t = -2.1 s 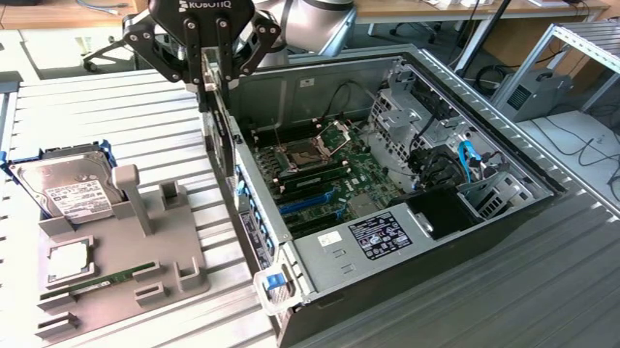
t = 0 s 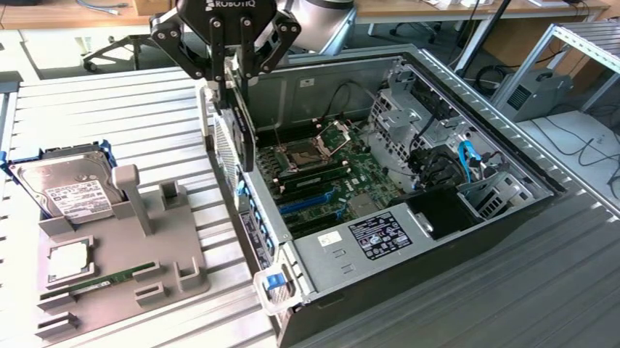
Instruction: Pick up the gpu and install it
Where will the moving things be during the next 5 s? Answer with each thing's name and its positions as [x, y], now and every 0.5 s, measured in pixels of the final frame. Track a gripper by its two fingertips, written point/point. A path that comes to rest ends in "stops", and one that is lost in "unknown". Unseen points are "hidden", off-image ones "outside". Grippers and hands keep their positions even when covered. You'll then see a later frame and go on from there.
graphics card with black fan: [238, 118] [245, 117] [252, 116] [257, 116] [261, 115] [266, 115] [271, 114] [286, 112] [295, 110] stops
gripper: [243, 102]/[228, 104] [247, 101]/[232, 103] [253, 100]/[238, 102] [257, 99]/[243, 101] [261, 99]/[247, 101] [266, 98]/[252, 100] [272, 97]/[257, 99] [286, 96]/[272, 97] [296, 95]/[282, 96] stops

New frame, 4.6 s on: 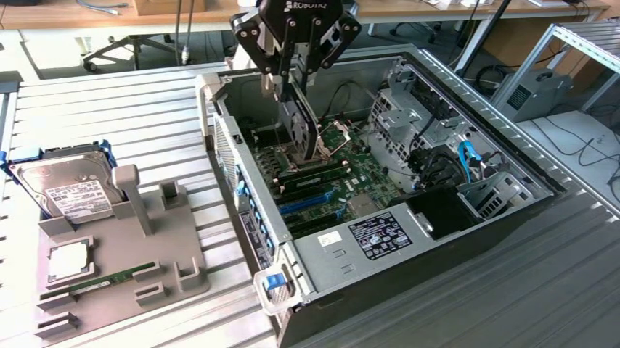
graphics card with black fan: [297, 111] [297, 114] [297, 116] [300, 117] [301, 117] [303, 117] [305, 117] [307, 117] [310, 117] [313, 117] [316, 116]
gripper: [297, 96]/[284, 97] [297, 97]/[284, 99] [297, 99]/[284, 101] [299, 100]/[286, 102] [301, 101]/[288, 102] [303, 101]/[290, 102] [305, 101]/[293, 103] [307, 101]/[294, 103] [308, 101]/[296, 103] [311, 102]/[298, 103] [314, 101]/[302, 103]

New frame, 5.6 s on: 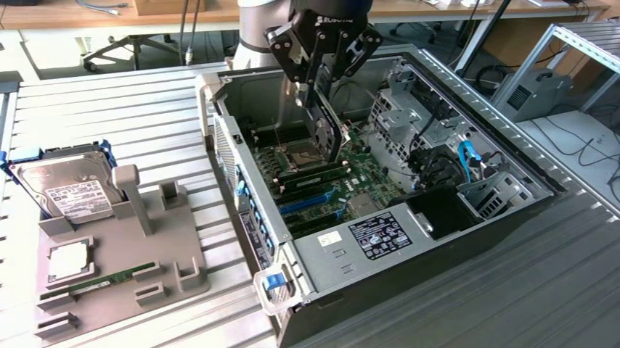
graphics card with black fan: [320, 116] [324, 115] [329, 115] [334, 114] [338, 113] [342, 112] [348, 111] [355, 110] [358, 110] [361, 109] [366, 108]
gripper: [320, 101]/[308, 103] [323, 101]/[311, 103] [329, 100]/[317, 102] [334, 100]/[322, 101] [337, 99]/[326, 101] [343, 98]/[332, 100] [348, 97]/[337, 99] [354, 96]/[343, 98] [358, 96]/[347, 97] [361, 95]/[350, 97] [366, 94]/[355, 96]

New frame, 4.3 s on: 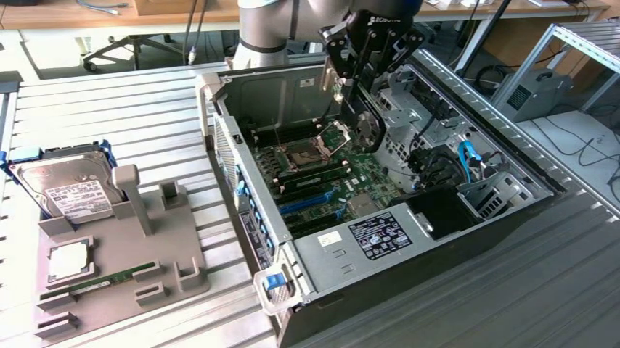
graphics card with black fan: [359, 109] [364, 108] [368, 107] [373, 106] [377, 106] [381, 105] [385, 104] [388, 104] [391, 103] [394, 102] [397, 101]
gripper: [360, 95]/[349, 97] [364, 95]/[353, 96] [368, 94]/[357, 96] [373, 93]/[362, 95] [378, 93]/[367, 94] [382, 92]/[372, 93] [386, 91]/[376, 93] [390, 91]/[380, 92] [393, 90]/[383, 92] [397, 89]/[387, 91] [399, 89]/[389, 90]

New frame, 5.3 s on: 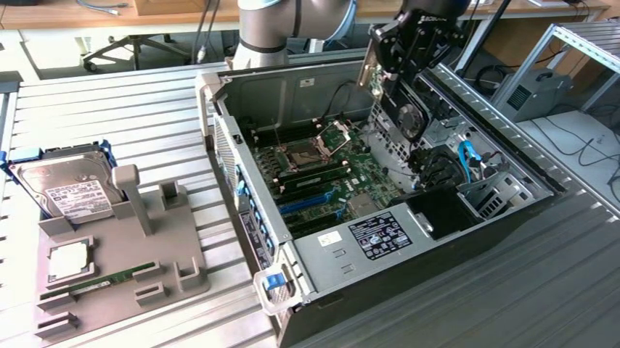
graphics card with black fan: [399, 101] [402, 101] [405, 100] [407, 99] [409, 99] [413, 98] [418, 97] [420, 96] [420, 96] [416, 97] [415, 98]
gripper: [401, 89]/[391, 90] [404, 88]/[394, 90] [407, 88]/[397, 89] [410, 87]/[400, 89] [412, 87]/[402, 88] [415, 86]/[406, 88] [420, 86]/[411, 87] [424, 85]/[415, 86] [424, 85]/[415, 86] [420, 86]/[411, 88] [418, 87]/[408, 89]

